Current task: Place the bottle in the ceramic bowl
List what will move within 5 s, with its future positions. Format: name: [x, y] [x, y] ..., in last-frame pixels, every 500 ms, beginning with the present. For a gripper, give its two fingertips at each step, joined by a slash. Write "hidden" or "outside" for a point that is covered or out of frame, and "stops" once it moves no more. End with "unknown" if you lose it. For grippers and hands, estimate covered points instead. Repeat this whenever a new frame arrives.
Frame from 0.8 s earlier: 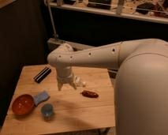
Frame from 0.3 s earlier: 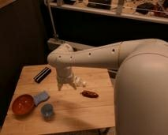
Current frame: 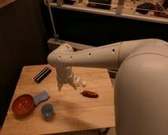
robot's right gripper: [59, 89]/[75, 87] [59, 89]/[75, 87] [59, 88]/[75, 87] [59, 85]/[75, 83] [59, 81]/[73, 74] [69, 77]/[77, 66] [69, 75]/[75, 64] [70, 76]/[75, 65] [69, 81]/[75, 70] [68, 83]/[74, 73] [67, 83]/[73, 73]

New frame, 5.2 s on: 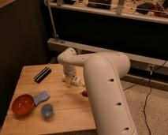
white plastic bottle: [74, 80] [73, 82] [61, 84] [45, 92] [28, 101] [20, 104] [12, 107] [8, 106] [7, 103] [9, 104] [11, 102]
robot's right gripper: [67, 83]/[73, 74] [69, 81]/[70, 79] [59, 81]/[60, 81] [44, 89]/[45, 88] [26, 98]/[26, 97] [14, 101]/[15, 100] [7, 105]/[8, 104] [1, 104]/[2, 102] [2, 101]/[3, 98] [3, 110]/[7, 95] [5, 110]/[10, 90]

